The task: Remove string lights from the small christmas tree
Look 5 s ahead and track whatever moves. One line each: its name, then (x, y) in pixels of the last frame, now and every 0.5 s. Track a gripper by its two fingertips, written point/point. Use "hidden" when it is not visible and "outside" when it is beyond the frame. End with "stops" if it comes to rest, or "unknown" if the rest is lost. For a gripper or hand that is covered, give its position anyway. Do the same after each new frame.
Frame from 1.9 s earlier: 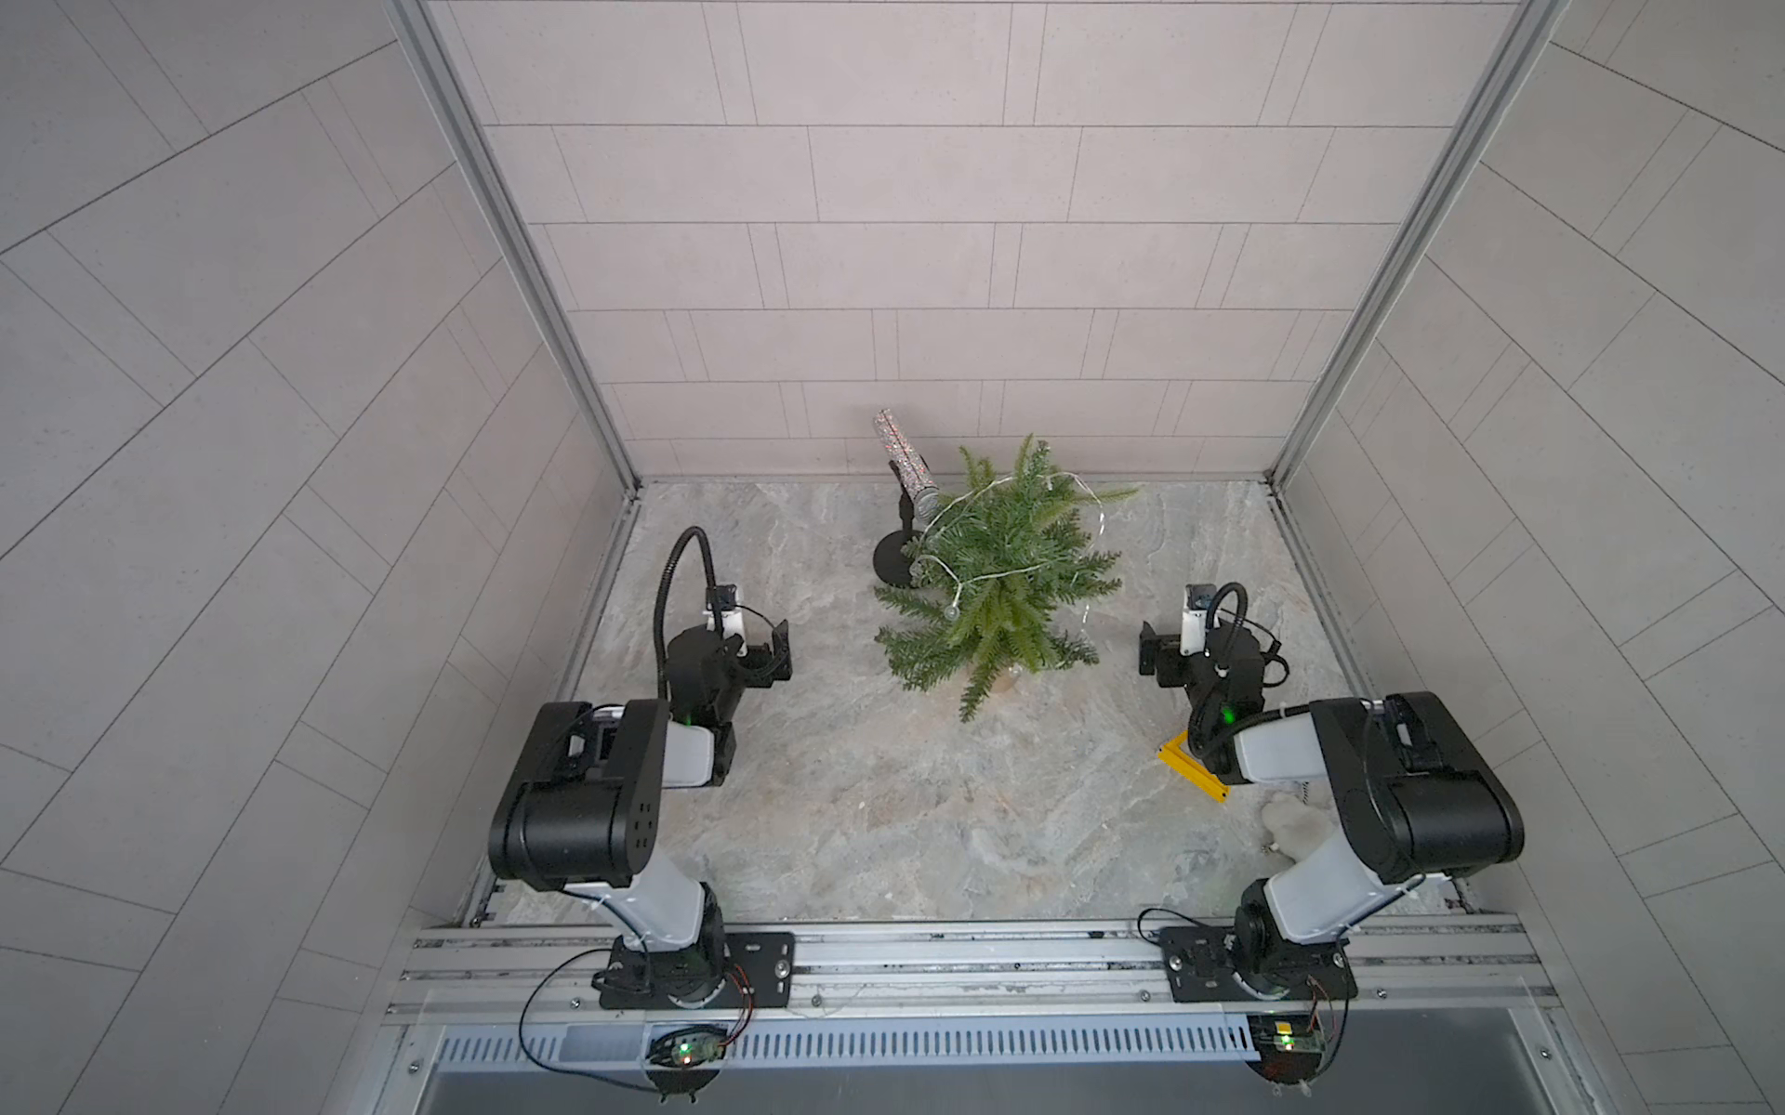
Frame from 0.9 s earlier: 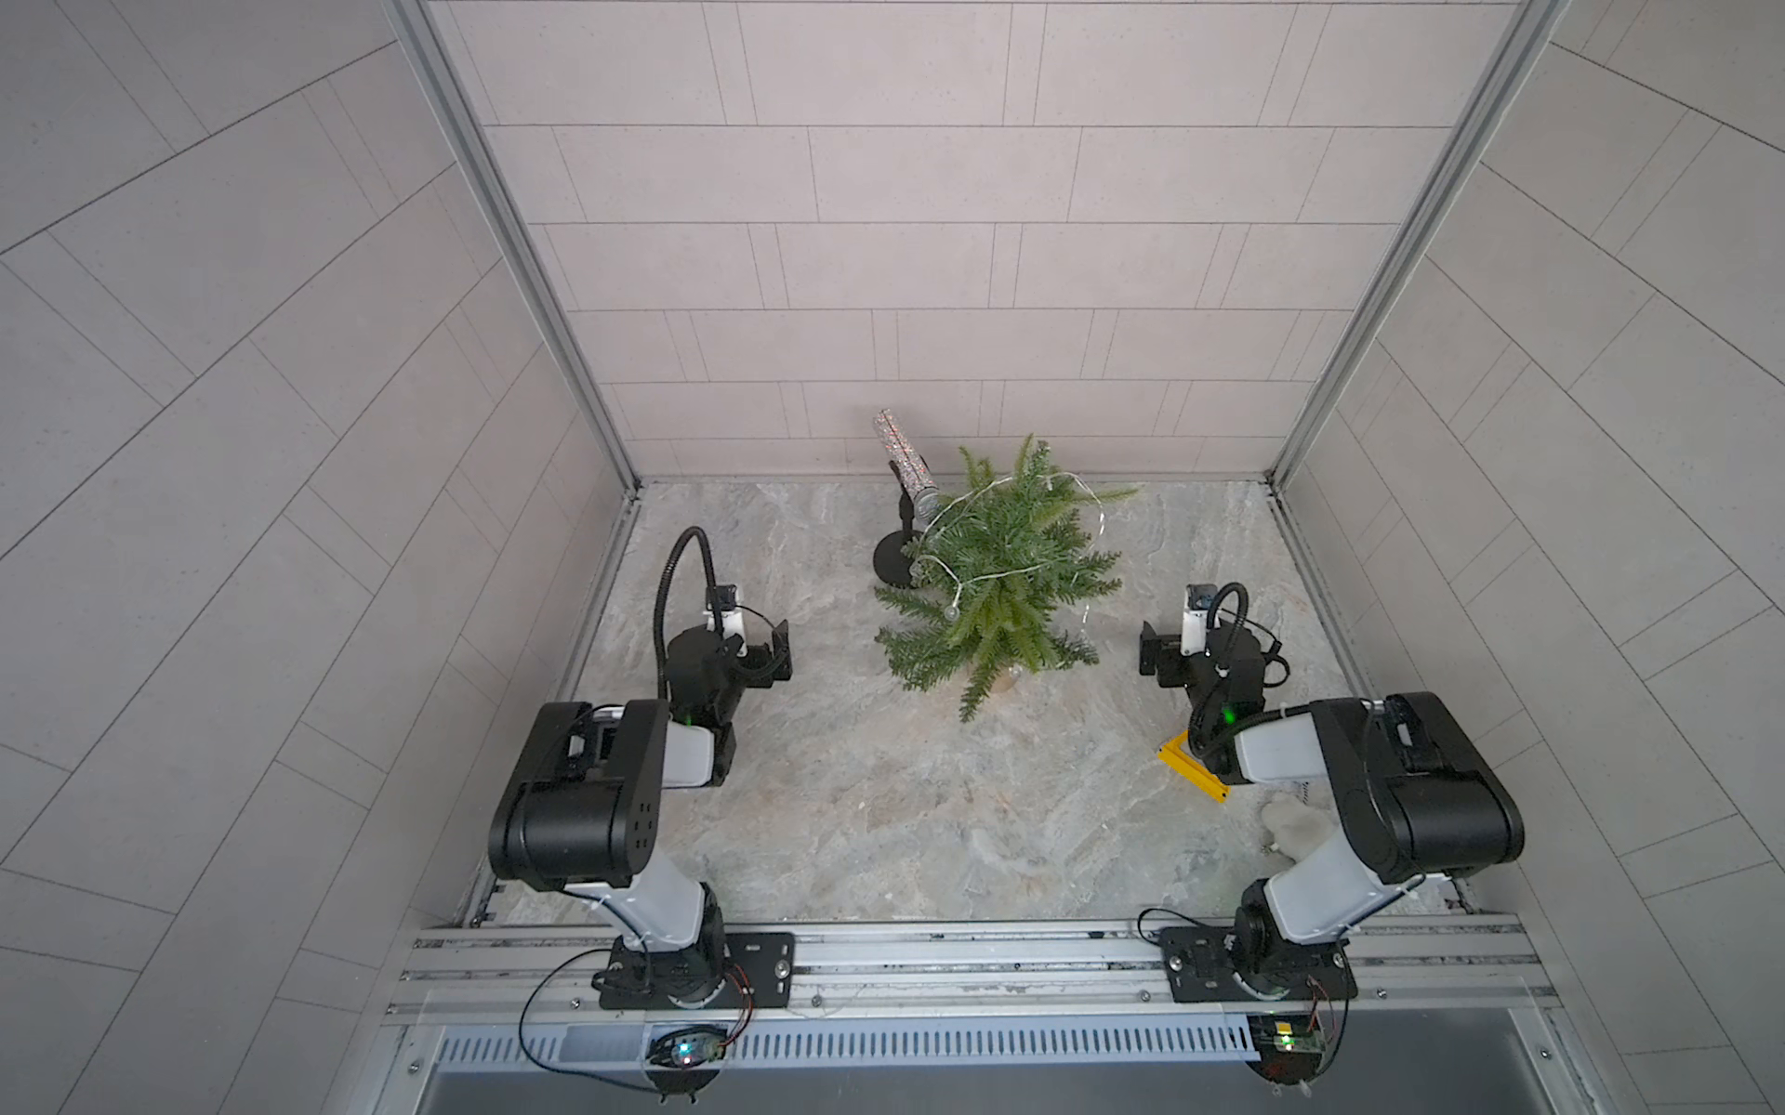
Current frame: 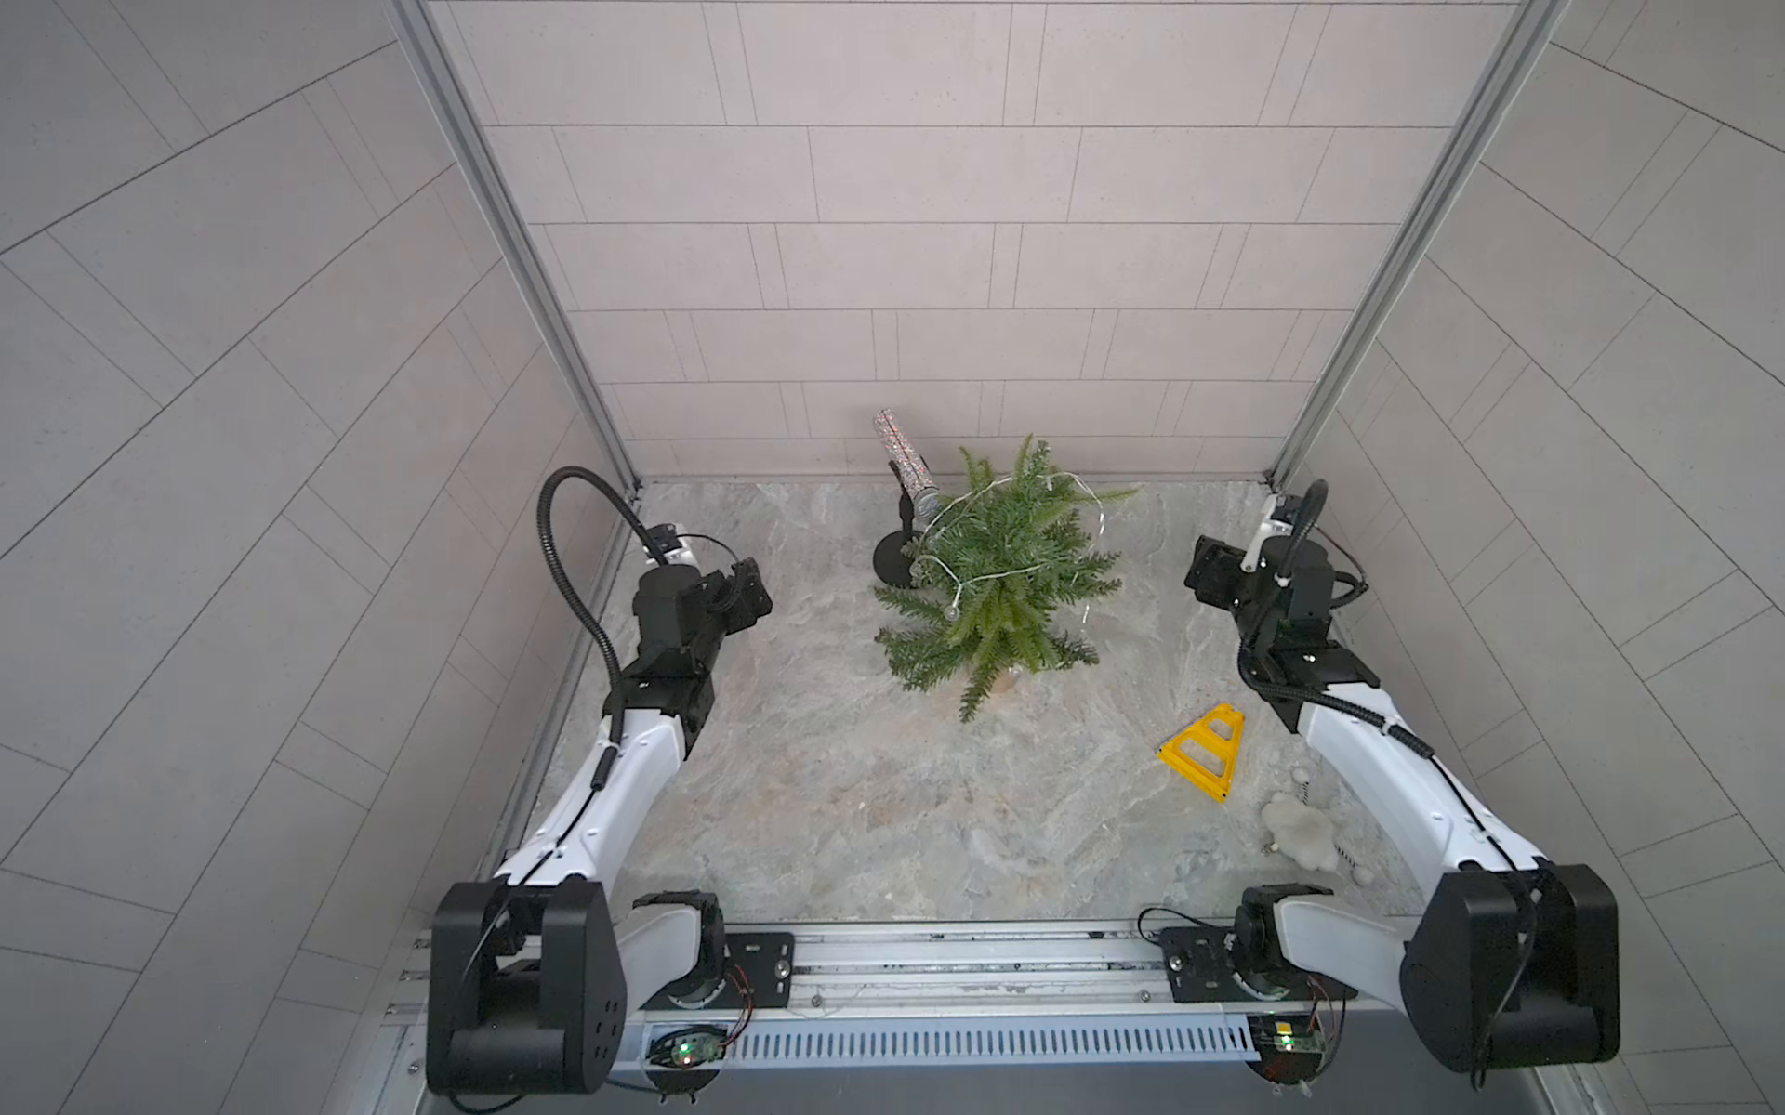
robot's left gripper: (693, 586)/(752, 563) (750, 573)/(801, 554) (803, 580)/(850, 575) (819, 592)/(865, 590) (822, 601)/(867, 599) (836, 597)/(878, 597) (851, 592)/(892, 594) stops
robot's right gripper: (1203, 541)/(1256, 558) (1154, 462)/(1206, 467) (1084, 489)/(1133, 476) (1084, 498)/(1121, 484) (1078, 499)/(1107, 478) (1084, 490)/(1112, 474) (1100, 563)/(1125, 540) (1075, 559)/(1081, 543) (1076, 570)/(1082, 549) (1068, 556)/(1073, 534) (1067, 555)/(1071, 531)

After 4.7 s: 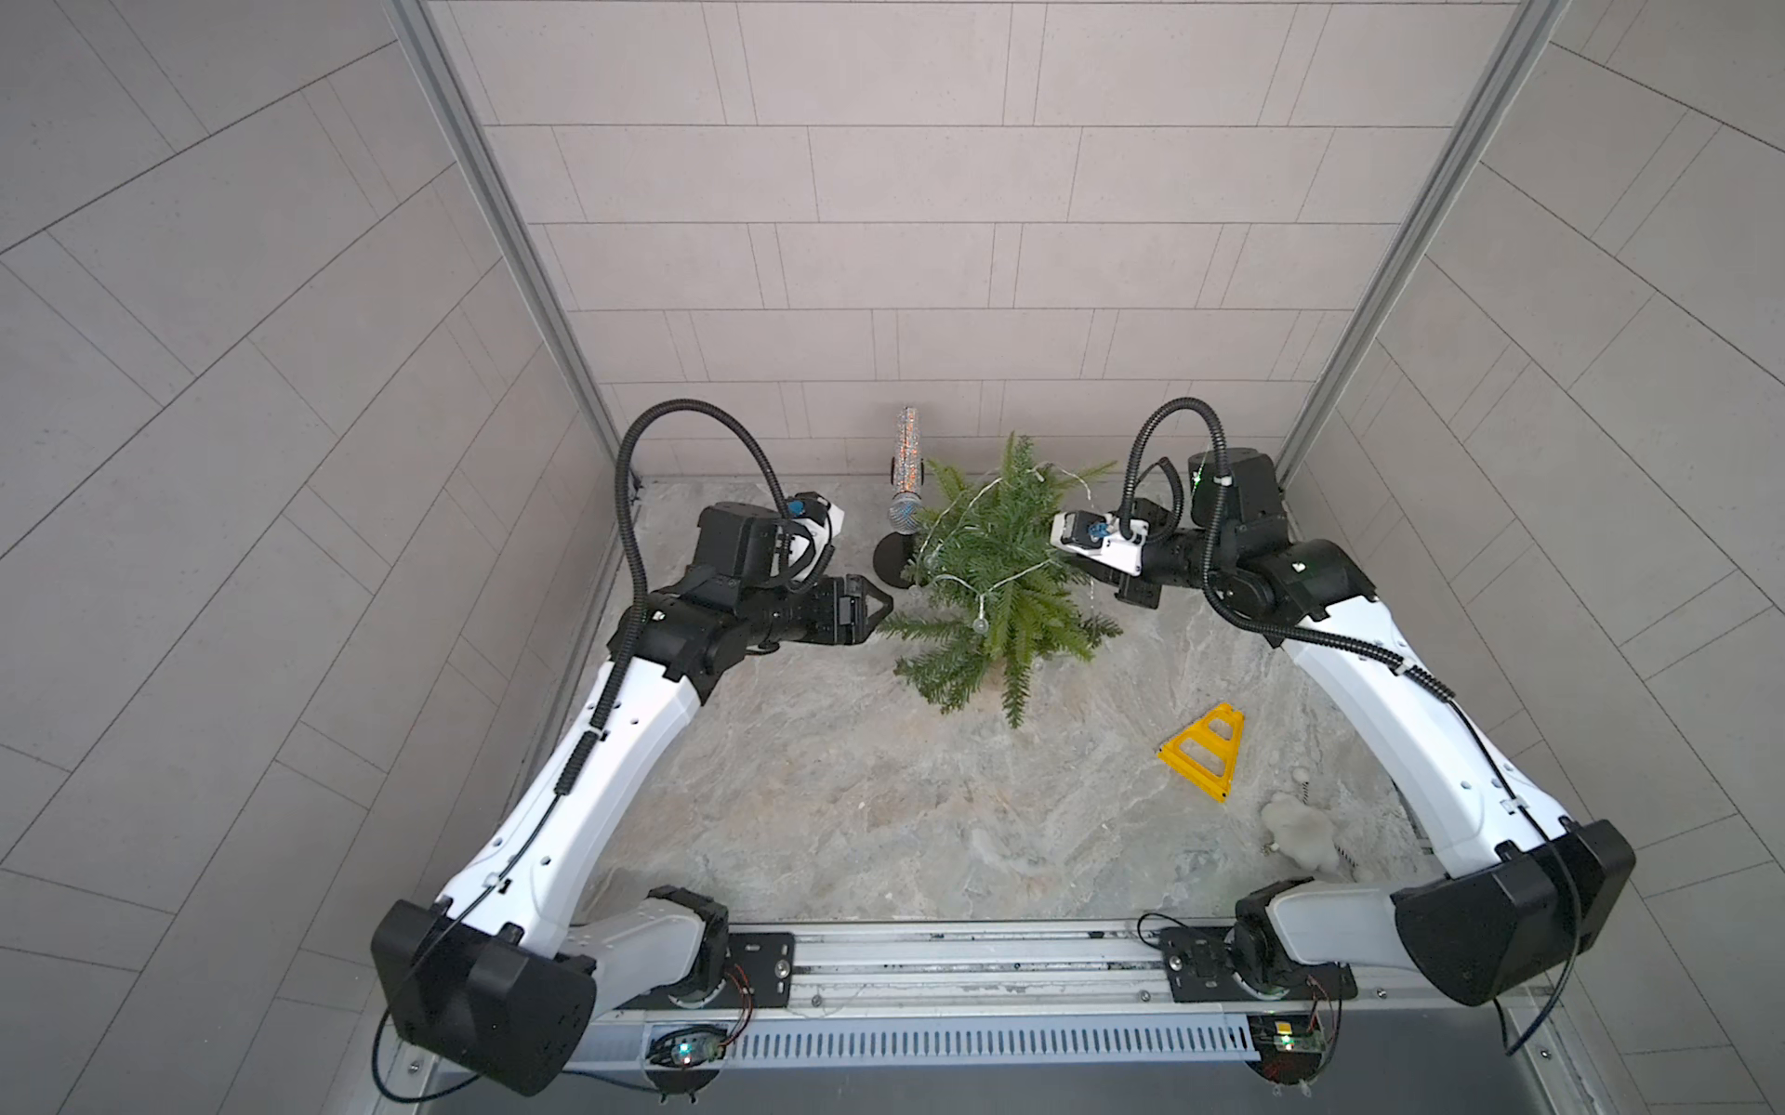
robot's right gripper: (1066, 559)/(1070, 536) (1064, 552)/(1068, 527) (1064, 550)/(1066, 536) (1066, 548)/(1066, 547) (1075, 551)/(1075, 549) (1077, 561)/(1078, 554) (1079, 556)/(1079, 555) (1083, 551)/(1084, 549) (1082, 524)/(1082, 523) (1079, 501)/(1079, 500) (1068, 488)/(1069, 487)

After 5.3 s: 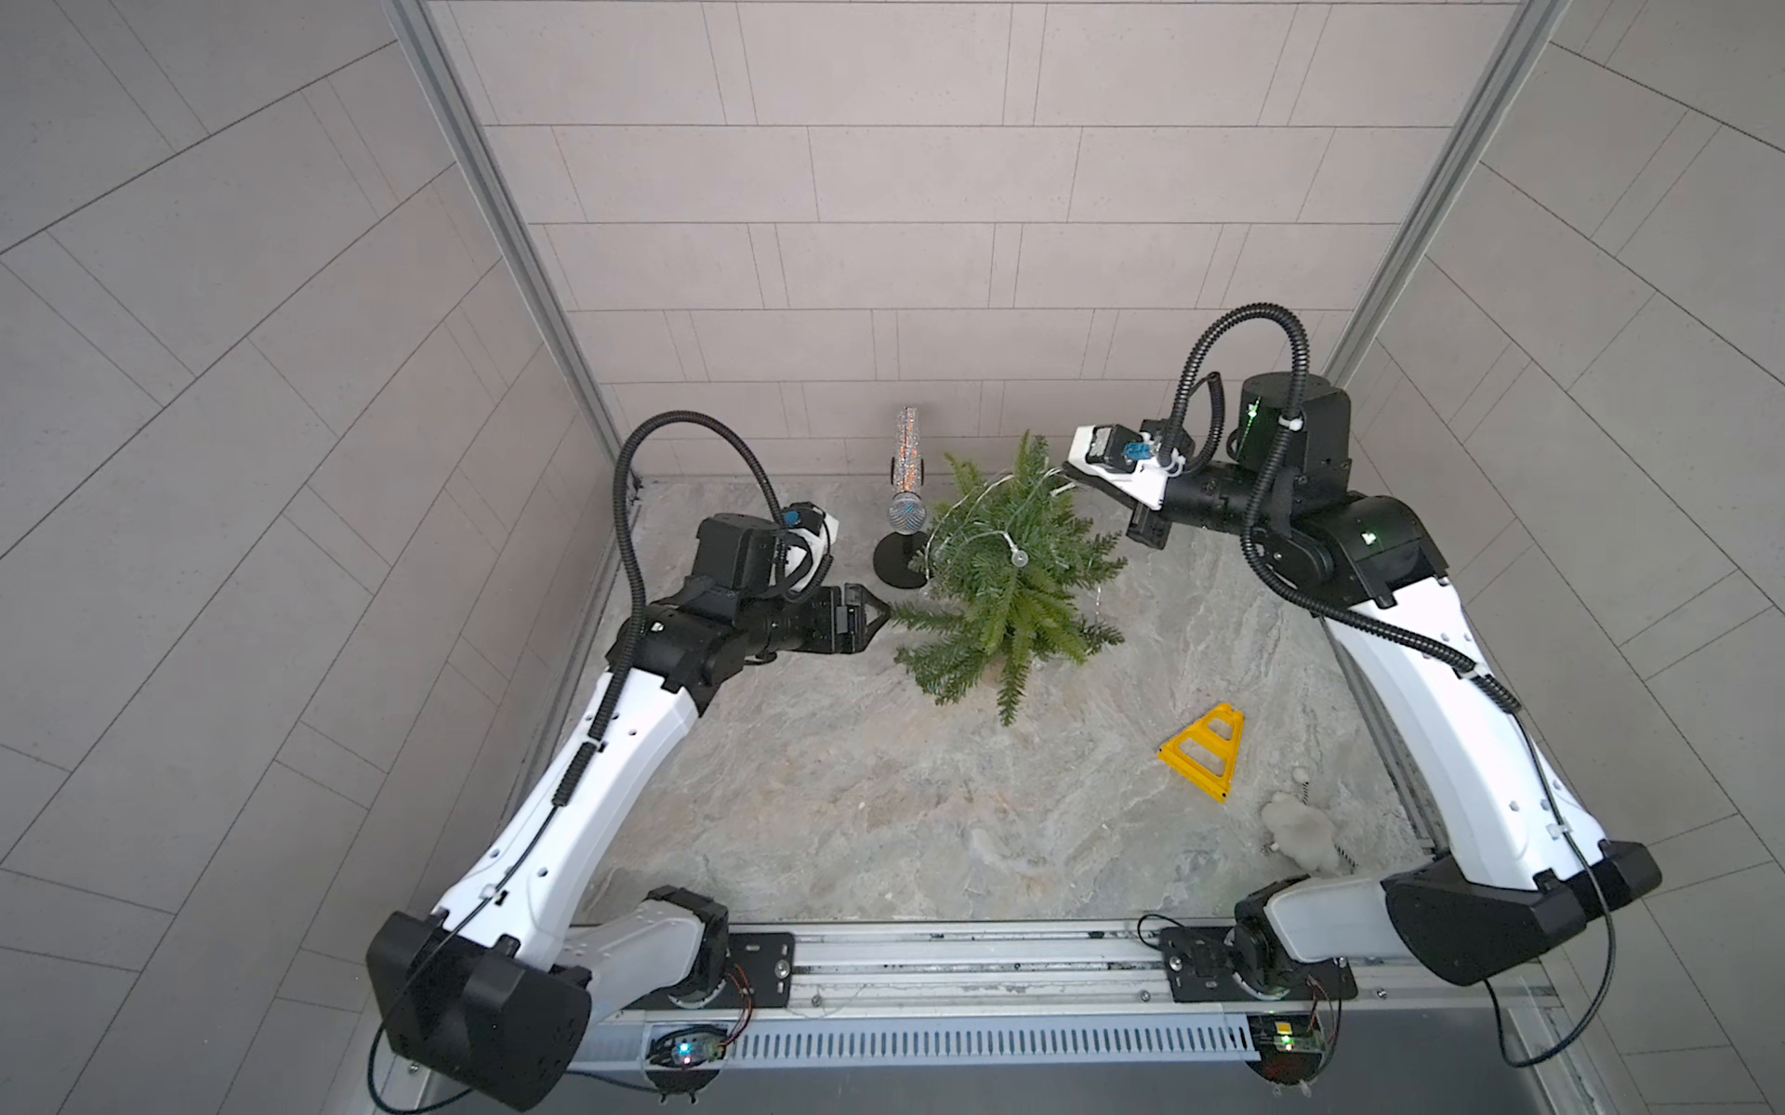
robot's left gripper: (842, 611)/(890, 613) (853, 601)/(897, 609) (921, 522)/(956, 565) (972, 515)/(992, 549) (986, 534)/(993, 546) (973, 523)/(974, 523) (957, 508)/(957, 508) (952, 479)/(953, 480) (951, 470)/(952, 471) (945, 446)/(946, 447) (947, 450)/(948, 451)
robot's right gripper: (1066, 469)/(1067, 468) (1058, 459)/(1058, 458) (1054, 473)/(1054, 471) (1057, 470)/(1057, 468) (1057, 465)/(1057, 464) (1059, 457)/(1060, 456) (1067, 446)/(1068, 445) (1062, 470)/(1083, 431) (1097, 499)/(1119, 464) (1093, 501)/(1114, 468) (1069, 495)/(1082, 469)

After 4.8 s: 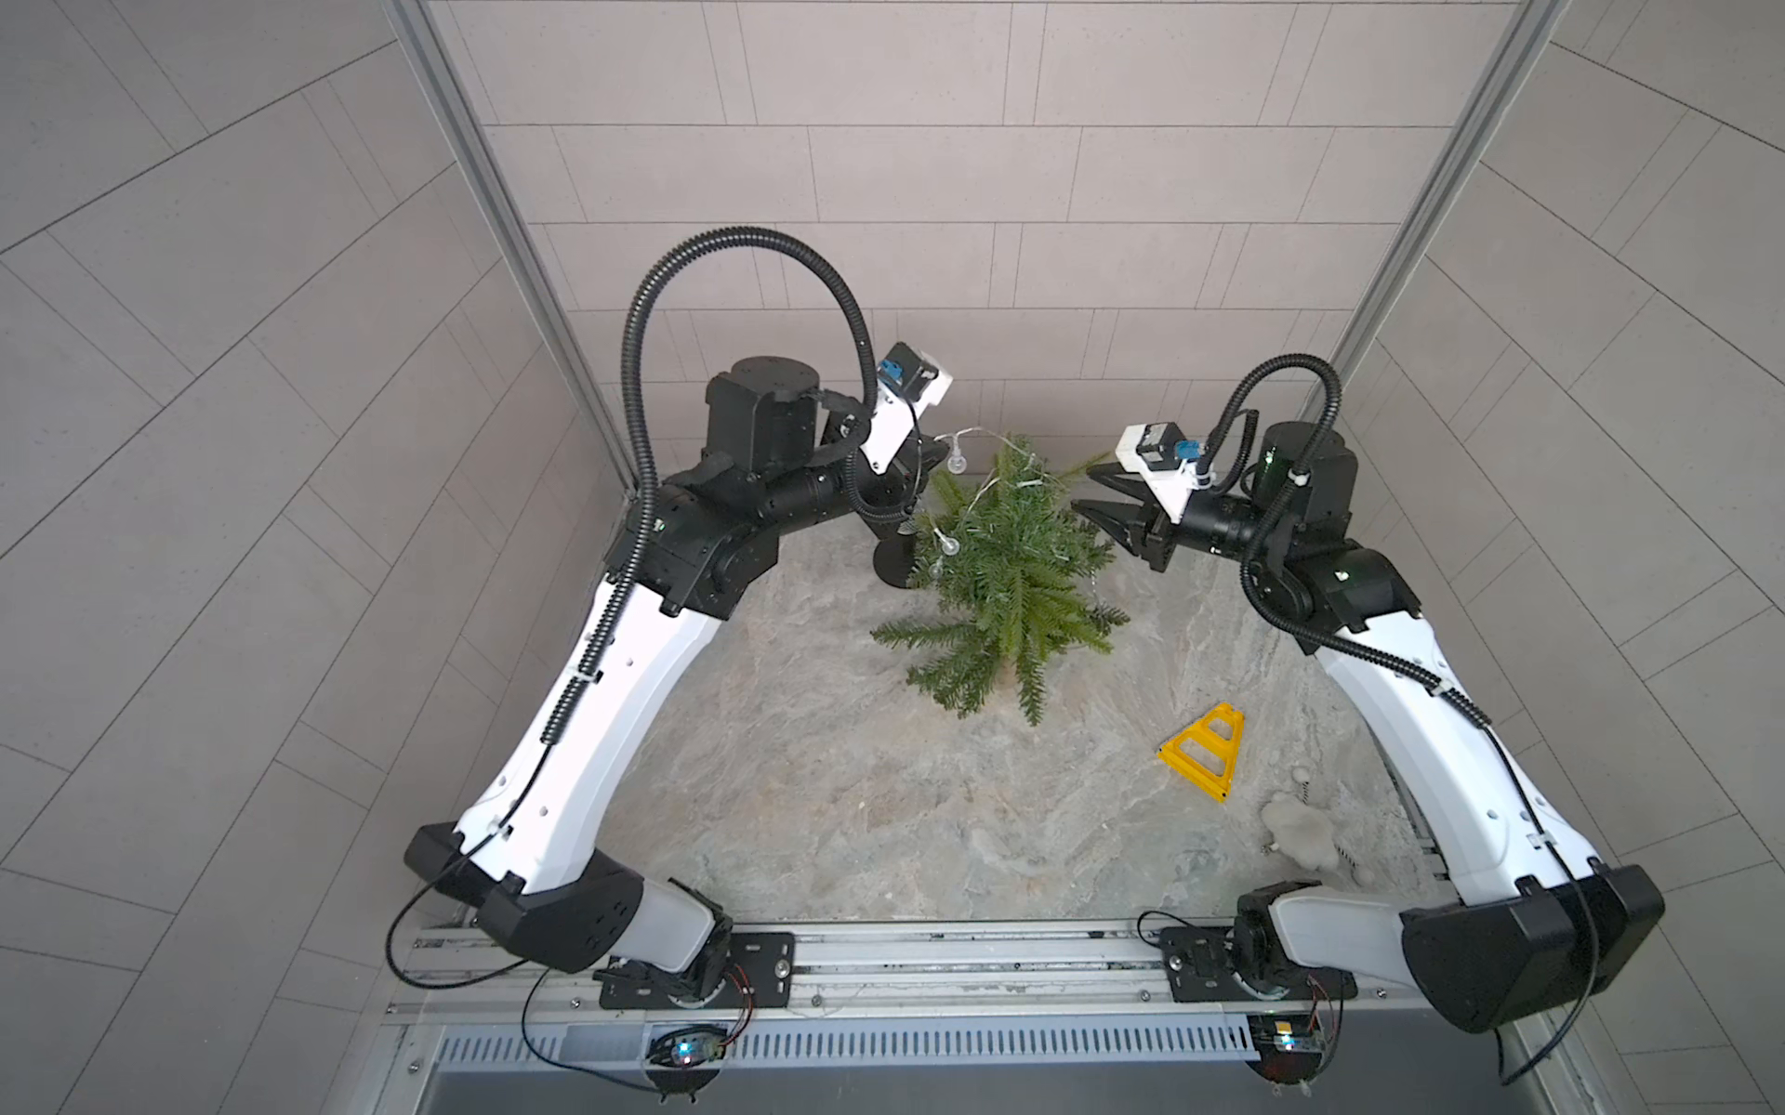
clear string lights: (993, 496) (993, 496) (993, 496) (996, 500) (1002, 502) (1015, 505) (1023, 509) (1027, 509) (1032, 502) (1030, 503) (1010, 510)
robot's left gripper: (946, 450)/(947, 450) (948, 451)/(949, 451) (948, 451)/(949, 452) (951, 460)/(951, 461) (959, 484)/(959, 485) (984, 527)/(987, 531) (973, 536)/(983, 549) (958, 532)/(969, 545) (945, 525)/(957, 538) (940, 496)/(962, 520) (947, 442)/(985, 484)
robot's right gripper: (1075, 501)/(1090, 472) (1072, 492)/(1081, 474) (1065, 497)/(1069, 487) (1063, 490)/(1063, 488) (1077, 451)/(1078, 450) (1085, 390)/(1086, 389) (1087, 353)/(1087, 352) (1083, 342)/(1084, 341) (1098, 328)/(1100, 327) (1083, 338)/(1085, 336) (1038, 354)/(1039, 353)

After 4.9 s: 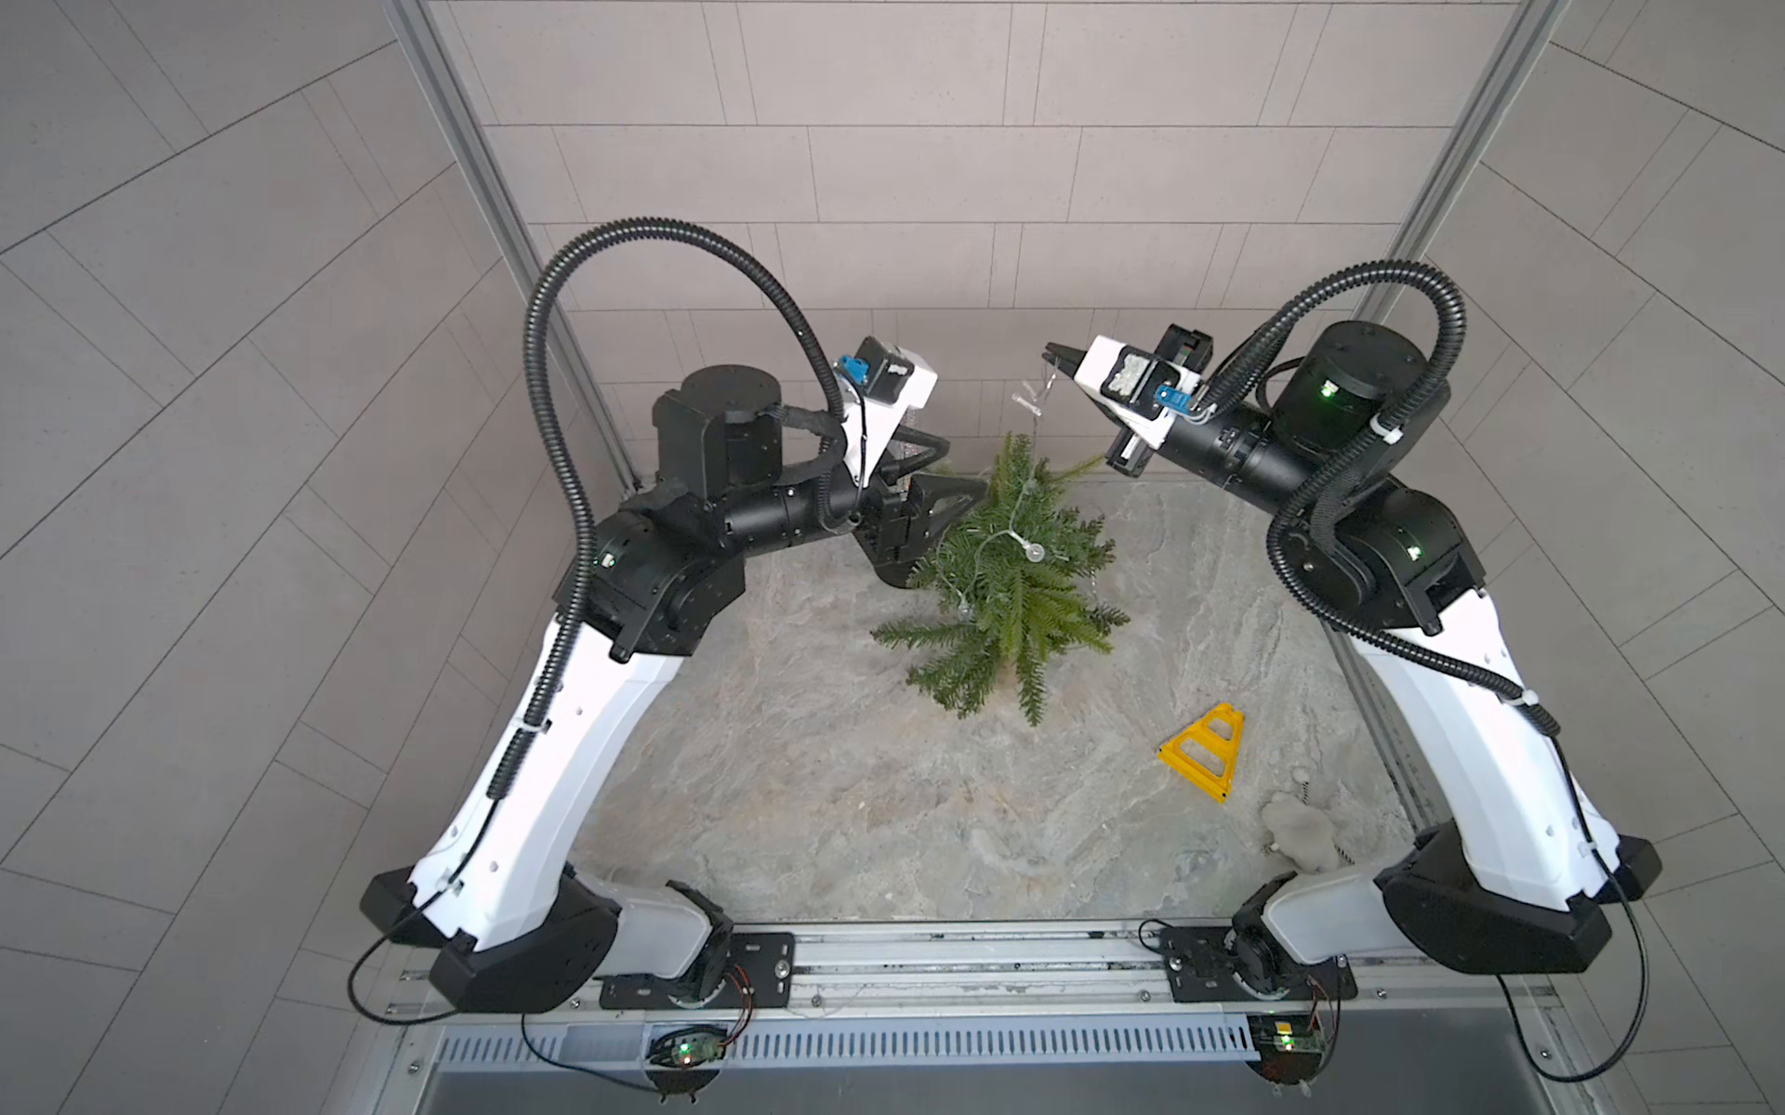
clear string lights: (1015, 510) (981, 509) (970, 500) (960, 487) (946, 469) (908, 433) (870, 393) (888, 385) (895, 366) (939, 375) (956, 381)
robot's left gripper: (948, 448)/(984, 488) (959, 415)/(1000, 450) (956, 437)/(972, 448) (951, 408)/(951, 408) (906, 362)/(906, 363) (817, 269)/(817, 269) (781, 213)/(781, 213) (806, 166)/(806, 166) (815, 124)/(815, 124) (894, 133)/(894, 133) (943, 144)/(943, 144)
robot's right gripper: (1049, 352)/(1050, 350) (973, 367)/(973, 365) (973, 347)/(974, 346) (964, 352)/(965, 350) (954, 358)/(959, 348) (942, 400)/(974, 336) (1009, 383)/(1046, 327) (1035, 361)/(1064, 322) (978, 353)/(996, 326) (963, 343)/(980, 317) (961, 324)/(981, 298)

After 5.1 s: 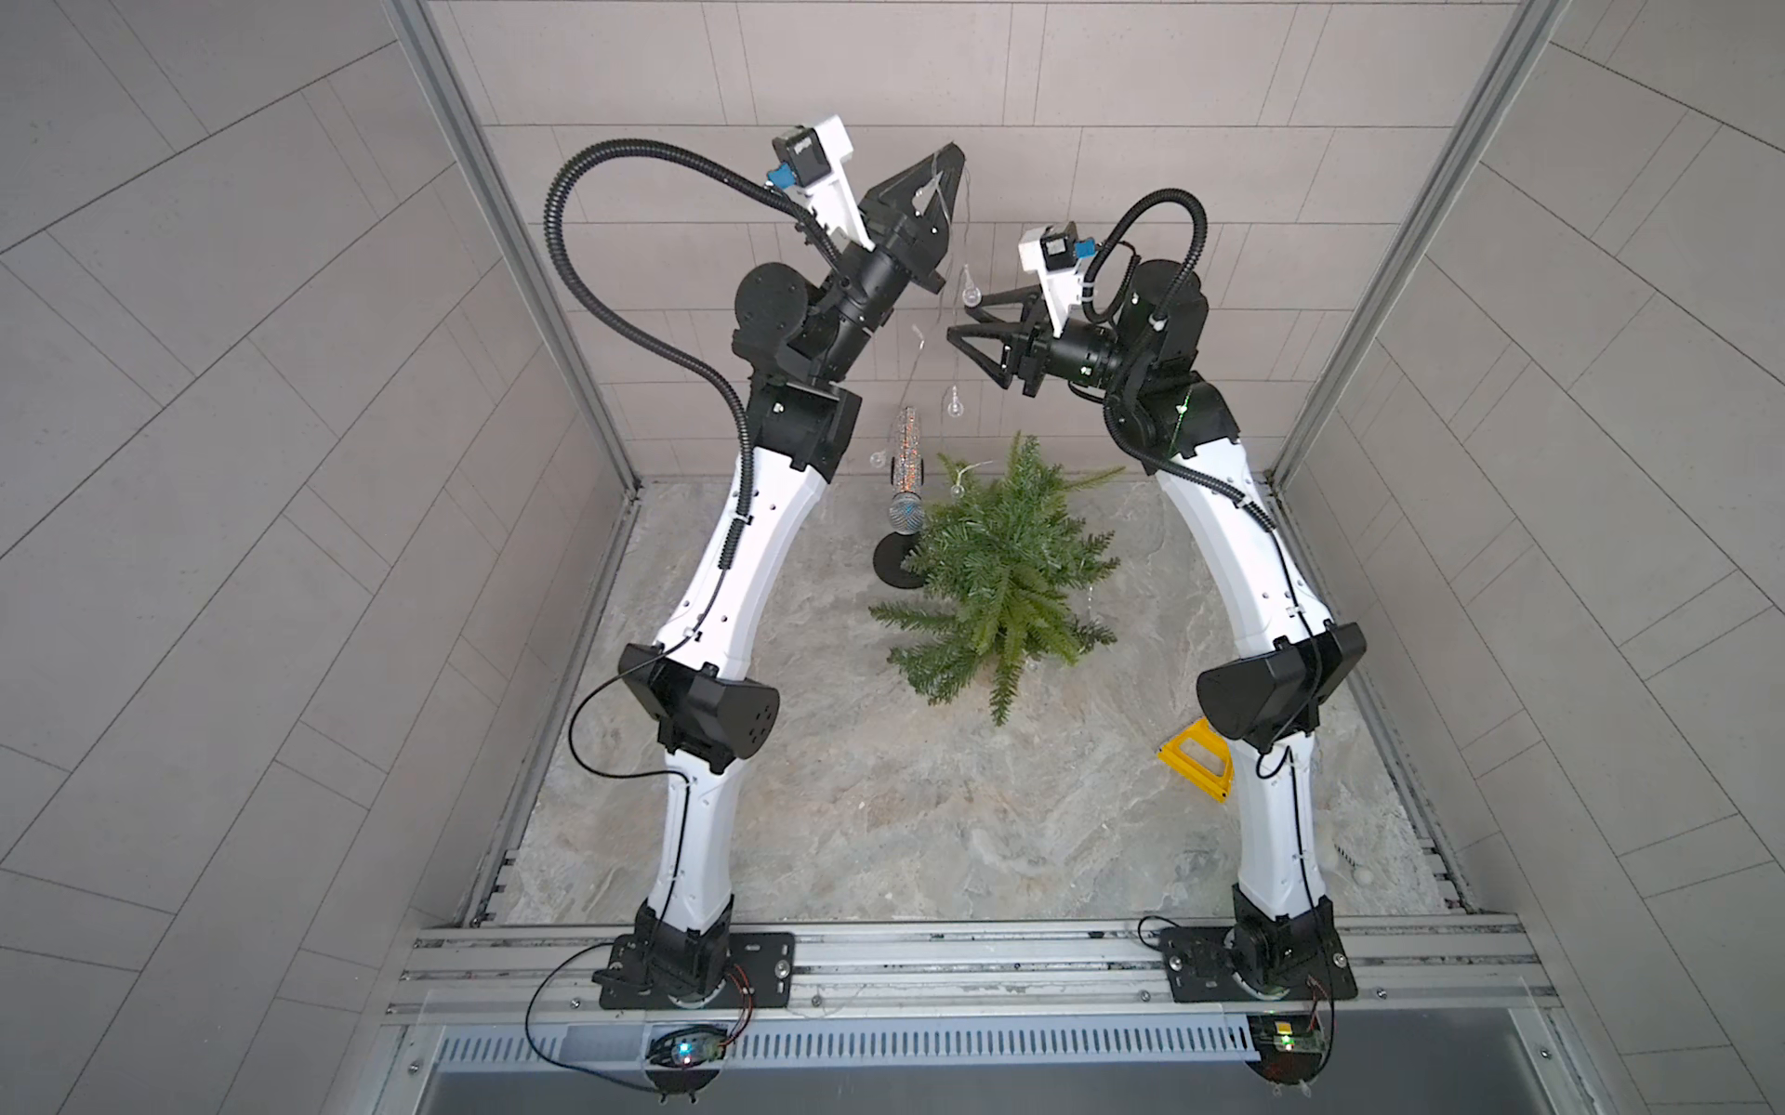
clear string lights: (959, 382) (957, 382) (959, 382) (961, 383) (968, 389) (985, 390) (1007, 376) (1021, 368) (1044, 364) (1055, 367) (1062, 370)
robot's left gripper: (947, 145)/(947, 145) (947, 146)/(948, 146) (948, 147)/(948, 147) (948, 147)/(949, 147) (953, 149)/(953, 149) (959, 206)/(960, 206) (925, 177)/(926, 177) (933, 173)/(933, 173) (951, 198)/(951, 198) (959, 209)/(959, 209) (969, 217)/(969, 217)
robot's right gripper: (957, 326)/(974, 301) (963, 332)/(977, 310) (951, 337)/(962, 316) (952, 327)/(961, 304) (941, 322)/(947, 312) (960, 305)/(960, 304) (1047, 246)/(1048, 246) (1104, 236)/(1105, 236) (1152, 230)/(1153, 229) (1167, 240)/(1169, 239) (1190, 246)/(1191, 245)

